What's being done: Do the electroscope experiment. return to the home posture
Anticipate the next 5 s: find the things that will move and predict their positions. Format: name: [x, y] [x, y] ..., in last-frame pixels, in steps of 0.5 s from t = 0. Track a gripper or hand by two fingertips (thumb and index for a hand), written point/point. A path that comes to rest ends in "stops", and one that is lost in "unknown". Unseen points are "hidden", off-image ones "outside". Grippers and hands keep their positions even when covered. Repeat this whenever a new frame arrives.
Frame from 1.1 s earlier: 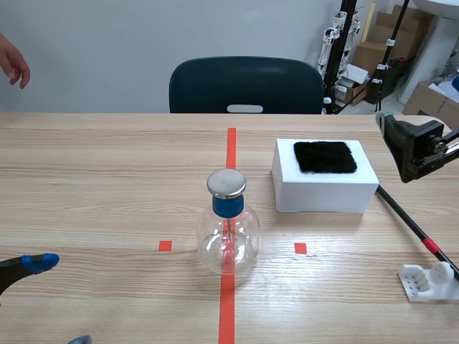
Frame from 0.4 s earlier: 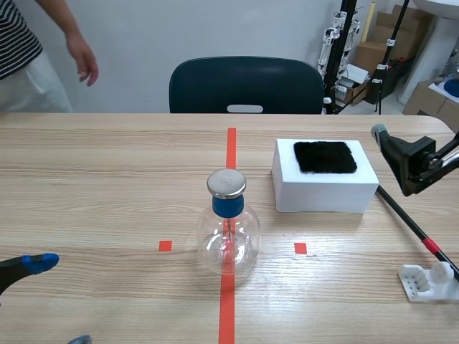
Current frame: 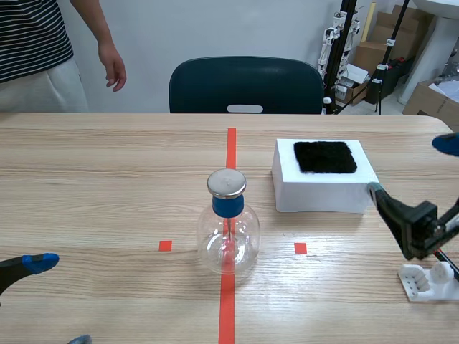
left gripper: [57, 259]/[89, 338] [57, 259]/[89, 338] [6, 254]/[32, 343] outside outside outside outside outside [0, 240]/[39, 322] stops
right gripper: [372, 186]/[433, 143] [351, 244]/[415, 186] [362, 249]/[432, 181] [359, 257]/[430, 181] [356, 264]/[428, 181] stops
human hand: [110, 82]/[115, 90] [106, 83]/[111, 92] [106, 80]/[112, 89] [108, 80]/[114, 89] [110, 80]/[115, 89] [102, 82]/[107, 92] [87, 87]/[93, 96] [65, 93]/[71, 101] [13, 101]/[21, 109] [2, 96]/[10, 104] [2, 82]/[13, 92]

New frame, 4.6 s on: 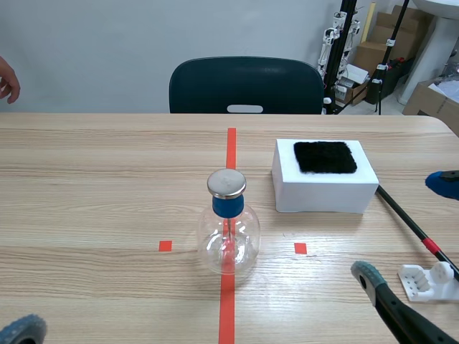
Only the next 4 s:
human hand: [1, 95]/[9, 102] [2, 79]/[13, 89] [2, 67]/[14, 77] [1, 63]/[15, 72] [1, 61]/[15, 72] [1, 59]/[12, 72] stops

